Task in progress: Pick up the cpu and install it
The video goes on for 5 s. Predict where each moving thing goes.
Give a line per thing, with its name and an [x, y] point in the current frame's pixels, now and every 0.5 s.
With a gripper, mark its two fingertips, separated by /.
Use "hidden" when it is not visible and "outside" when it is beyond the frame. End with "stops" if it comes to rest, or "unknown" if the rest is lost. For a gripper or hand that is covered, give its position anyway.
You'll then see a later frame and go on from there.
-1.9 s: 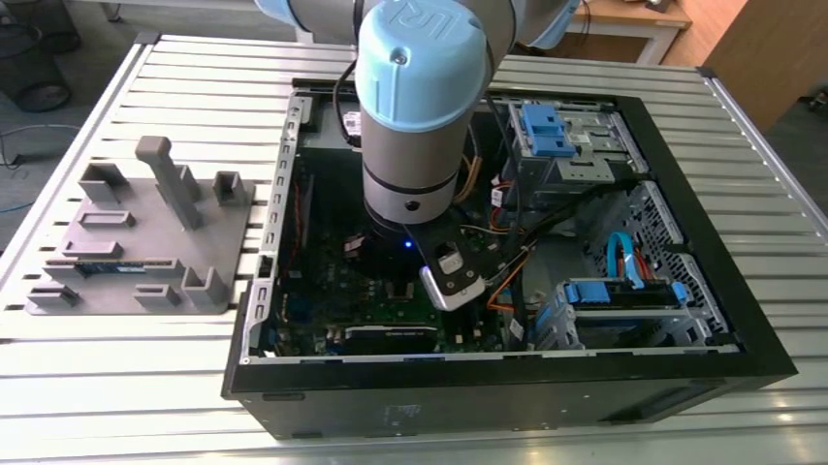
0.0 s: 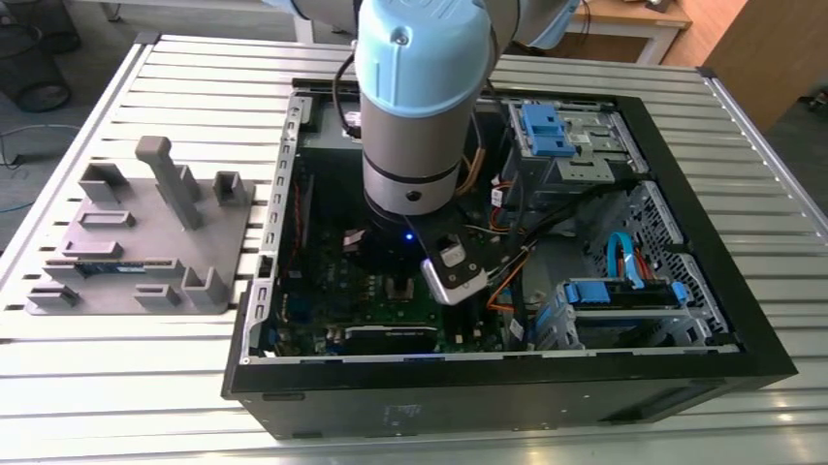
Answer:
gripper: [408, 289]/[407, 289] [408, 285]/[408, 285] [408, 284]/[408, 284] [408, 285]/[408, 285] [409, 284]/[409, 284] [411, 282]/[410, 282] [413, 280]/[412, 280] [418, 278]/[418, 278] [426, 277]/[426, 277] [433, 275]/[432, 275] [437, 271]/[437, 271]

